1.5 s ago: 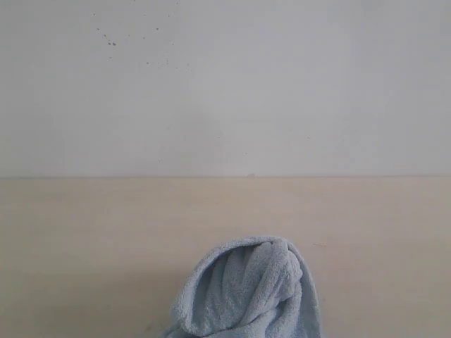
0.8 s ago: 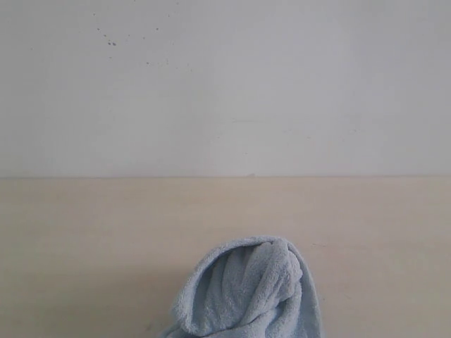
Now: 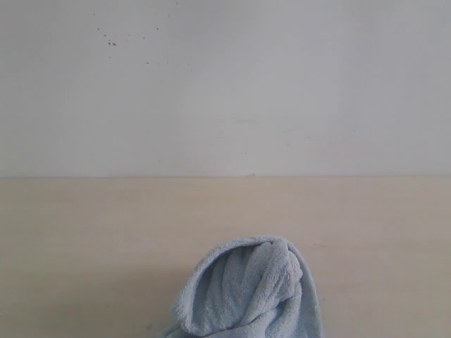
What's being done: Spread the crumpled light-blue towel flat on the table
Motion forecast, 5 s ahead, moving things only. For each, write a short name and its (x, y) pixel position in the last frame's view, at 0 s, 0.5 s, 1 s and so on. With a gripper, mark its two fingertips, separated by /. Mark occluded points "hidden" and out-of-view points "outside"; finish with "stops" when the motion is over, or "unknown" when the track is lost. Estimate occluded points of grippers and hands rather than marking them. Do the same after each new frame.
left gripper: outside outside outside outside outside outside (112, 293)/(106, 305) (134, 335)/(127, 336) (139, 332)/(132, 337) (144, 318)/(140, 333) (154, 281)/(166, 306)
right gripper: outside outside (335, 337)/(345, 337) (323, 337)/(334, 337) (310, 337)/(320, 337) (306, 337)/(316, 337) (314, 337)/(324, 337) (297, 337)/(308, 337) (288, 337)/(296, 337) (285, 335)/(290, 336) (283, 318)/(288, 327)

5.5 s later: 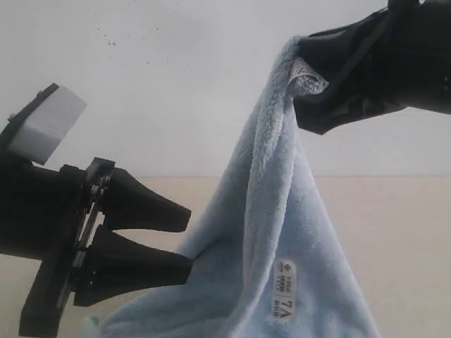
light-blue towel: (262, 243) (255, 266) (321, 274) (314, 291) (314, 291) (314, 291) (314, 291) (312, 285) (309, 270) (333, 301) (335, 306)
left gripper: (189, 220)/(190, 270) (180, 222)/(185, 273) (185, 210)/(195, 253) (192, 227)/(202, 265) (202, 233)/(210, 270) (205, 232)/(213, 268) (205, 230)/(214, 265) (205, 232)/(213, 268) (200, 246)/(207, 287) (185, 279)/(193, 321) (185, 254)/(197, 294)
right gripper: (299, 44)/(300, 55) (325, 115)/(327, 125) (417, 140)/(420, 153) (427, 155)/(417, 173) (402, 242)/(421, 261) (411, 287)/(439, 309) (397, 308)/(430, 329) (399, 271)/(433, 291) (444, 142)/(449, 155) outside outside

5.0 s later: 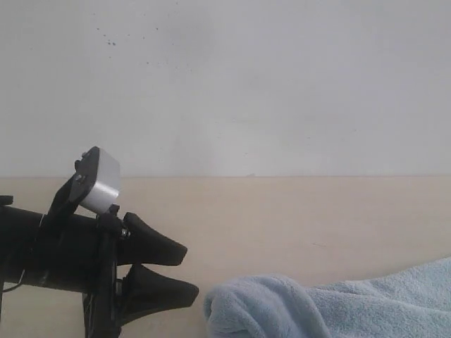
light-blue towel: (335, 306) (335, 306) (335, 306) (335, 306) (335, 306) (335, 306) (335, 306) (335, 306) (335, 306) (329, 292) (336, 275)
left gripper: (185, 254)/(197, 294) (184, 240)/(200, 275) (184, 237)/(200, 271) (184, 237)/(200, 271) (184, 237)/(200, 271) (184, 237)/(200, 271) (184, 237)/(200, 271) (184, 236)/(200, 271) (185, 236)/(201, 269) (190, 238)/(206, 270) (203, 254)/(219, 281)
right gripper: outside (333, 236)/(324, 273) (304, 272)/(295, 309) (294, 276)/(281, 310) (295, 280)/(280, 306) (292, 297)/(281, 310) (296, 299)/(282, 316) (294, 296)/(275, 319) (285, 313)/(271, 329) (292, 235)/(284, 250) (309, 174)/(313, 186)

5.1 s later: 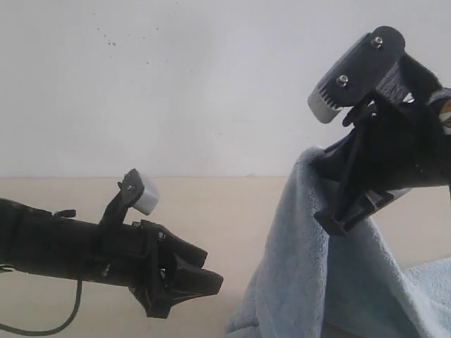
light-blue towel: (337, 272) (344, 300) (347, 308) (347, 308) (347, 308) (347, 308) (347, 308) (347, 308) (347, 308) (349, 308) (343, 306)
left gripper: (206, 258)/(221, 284) (223, 251)/(237, 274) (235, 258)/(240, 286) (241, 289)/(229, 317) (267, 314)/(239, 337) (271, 319)/(247, 337) (284, 334)/(261, 337) (303, 337)/(284, 337) (307, 337)/(295, 337) (317, 311)/(316, 320) (305, 283)/(308, 296)
right gripper: (313, 162)/(319, 173) (368, 264)/(373, 274) (402, 337)/(412, 337) (334, 296)/(333, 328) (318, 311)/(300, 335) (291, 305)/(278, 330) (300, 279)/(290, 304) (349, 250)/(335, 270) (367, 239)/(351, 258) (368, 238)/(351, 263) outside

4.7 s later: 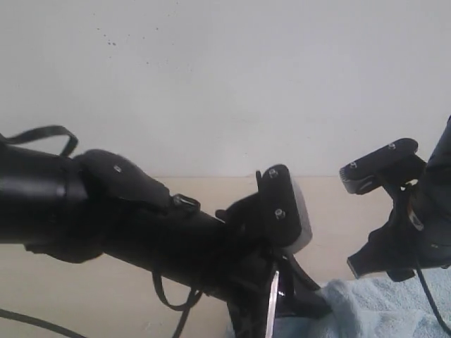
light-blue towel: (351, 308) (337, 305) (324, 302) (310, 299) (309, 299) (309, 299) (309, 299) (308, 298) (275, 270) (234, 244) (209, 222)
left gripper: (324, 294)/(329, 308) (292, 276)/(293, 288) (260, 257)/(258, 269) (228, 239)/(222, 249) (228, 242)/(222, 251) (228, 241)/(222, 250) (228, 240)/(222, 249) (228, 237)/(222, 246) (186, 176)/(181, 186) (106, 133)/(101, 142) (32, 93)/(30, 103)

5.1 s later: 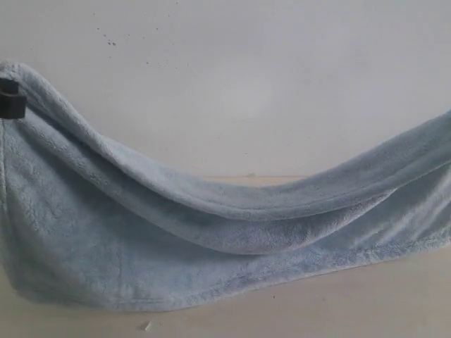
light-blue towel: (204, 217) (190, 242) (200, 254) (215, 214) (235, 271) (243, 288) stops
left gripper: (18, 83)/(17, 93) outside (8, 130)/(7, 142) (22, 131)/(22, 144) (20, 231)/(19, 244) (16, 308)/(11, 321) (31, 217)/(27, 230) (68, 254)/(64, 267) (81, 297)/(74, 309) (85, 303)/(78, 315) (88, 294)/(81, 304)
right gripper: outside outside (412, 137)/(413, 149) (418, 137)/(421, 149) (435, 239)/(440, 253) (441, 286)/(447, 301) (427, 213)/(443, 239) (391, 200)/(396, 214) (378, 220)/(381, 231) (376, 224)/(380, 235) (376, 224)/(380, 234)

